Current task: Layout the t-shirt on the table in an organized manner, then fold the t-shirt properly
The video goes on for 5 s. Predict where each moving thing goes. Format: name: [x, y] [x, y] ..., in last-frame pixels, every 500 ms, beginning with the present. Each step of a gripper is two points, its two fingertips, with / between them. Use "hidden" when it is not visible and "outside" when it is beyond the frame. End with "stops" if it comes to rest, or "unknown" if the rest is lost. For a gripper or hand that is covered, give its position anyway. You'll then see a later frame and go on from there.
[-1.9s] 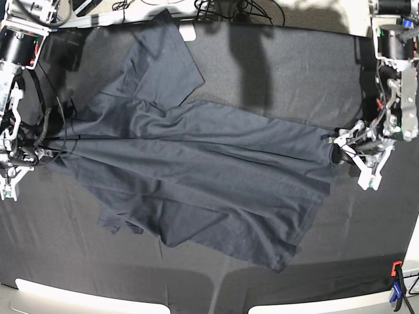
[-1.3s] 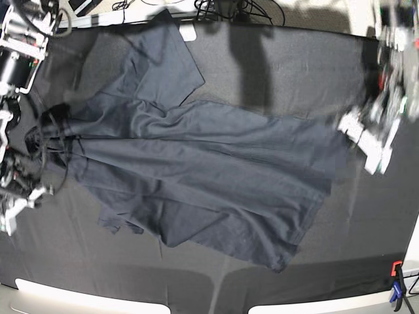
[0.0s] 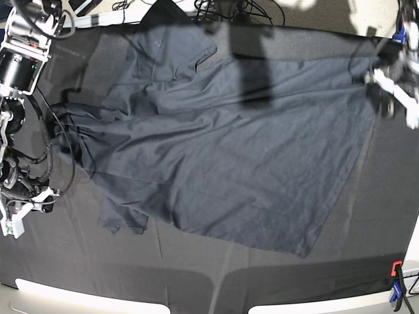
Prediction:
dark grey t-shirt: [225, 141] [225, 141] [225, 141] [225, 141] [226, 141] [238, 144] [241, 145] [241, 145] [241, 145] [240, 145] [234, 142]
robot's left gripper: [404, 118]/[387, 116] [389, 190]/[373, 189] [343, 246]/[328, 245] [329, 225]/[315, 224] [311, 218]/[311, 218] [380, 222]/[379, 222] [387, 238]/[374, 241] [365, 224]/[350, 223] [389, 176]/[374, 177] [386, 159]/[372, 161] [386, 159]/[372, 161]
robot's right gripper: [50, 209]/[41, 208] [81, 205]/[72, 204] [101, 204]/[91, 204] [102, 202]/[92, 202] [102, 202]/[92, 202] [103, 202]/[94, 202] [110, 200]/[97, 201] [99, 169]/[84, 171] [90, 113]/[77, 112] [131, 115]/[119, 115] [95, 88]/[95, 88]

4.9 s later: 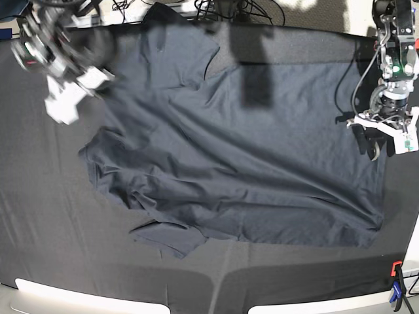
dark grey t-shirt: [238, 144] [221, 134] [221, 134] [221, 134] [221, 134] [221, 134] [221, 134] [223, 133] [227, 131] [231, 130] [232, 130]
robot's right gripper: [108, 99]/[108, 99] [77, 56]/[76, 56] [69, 66]/[61, 64] [67, 150]/[54, 150] [113, 219]/[99, 219] [128, 235]/[116, 230] [129, 213]/[116, 209] [125, 189]/[119, 187] [161, 195]/[160, 195] [191, 183]/[190, 183] [202, 186]/[191, 195]

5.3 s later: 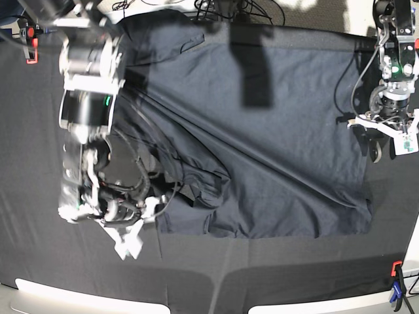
dark grey t-shirt: [232, 130] [232, 130] [233, 130] [236, 128] [241, 125] stops
robot's right gripper: [161, 212]/[147, 215] [157, 194]/[144, 195] [153, 196]/[152, 196] [240, 230]/[239, 230] [310, 194]/[309, 196] [280, 213]/[271, 222] [238, 180]/[230, 188] [230, 153]/[222, 161] [228, 176]/[228, 176] [166, 229]/[166, 230] [205, 192]/[193, 205]

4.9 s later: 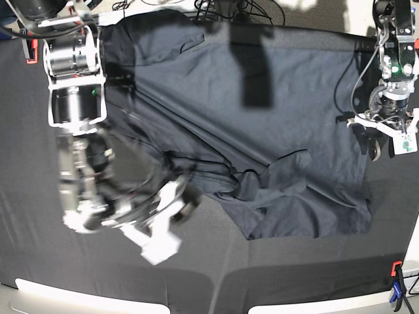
dark grey t-shirt: [242, 124] [242, 124] [242, 124] [236, 131] [230, 137] [224, 142] [222, 145] [220, 146] stops
robot's right gripper: [195, 203]/[182, 214] [214, 171]/[205, 188] [208, 169]/[199, 185] [186, 202]/[185, 203] [128, 245]/[127, 245] [122, 259]/[121, 259] [127, 263]/[112, 269] [116, 268]/[101, 273] [96, 263]/[82, 266] [135, 254]/[122, 259] [193, 198]/[184, 211]

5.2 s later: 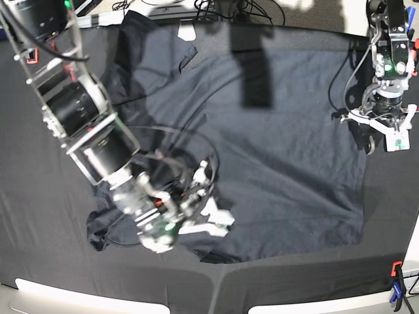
robot's right gripper: [204, 180]/[197, 194] [184, 171]/[178, 186] [182, 182]/[179, 188] [189, 182]/[186, 188] [188, 182]/[185, 189] [190, 179]/[187, 186] [183, 183]/[180, 190] [183, 201]/[183, 202] [131, 275]/[131, 275] outside outside

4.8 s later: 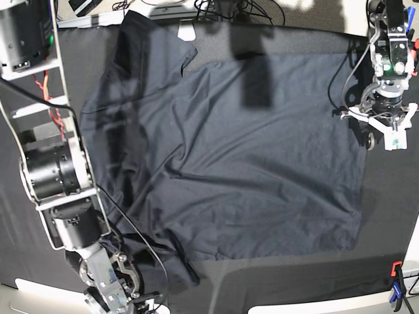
robot's left gripper: [383, 150]/[368, 150] [383, 149]/[368, 150] [380, 129]/[365, 129] [378, 110]/[363, 110] [405, 92]/[392, 94] [383, 68]/[369, 68] [386, 79]/[374, 81] [378, 69]/[365, 70] [363, 67]/[353, 67] [360, 72]/[359, 72] [360, 75]/[360, 75]
robot's right gripper: outside [144, 311]/outside [129, 271]/[113, 279] [94, 203]/[78, 209] [63, 149]/[49, 153] [64, 138]/[50, 142] [64, 137]/[51, 141] [64, 136]/[51, 140] [65, 136]/[51, 139] [75, 125]/[62, 130] [64, 86]/[52, 85]

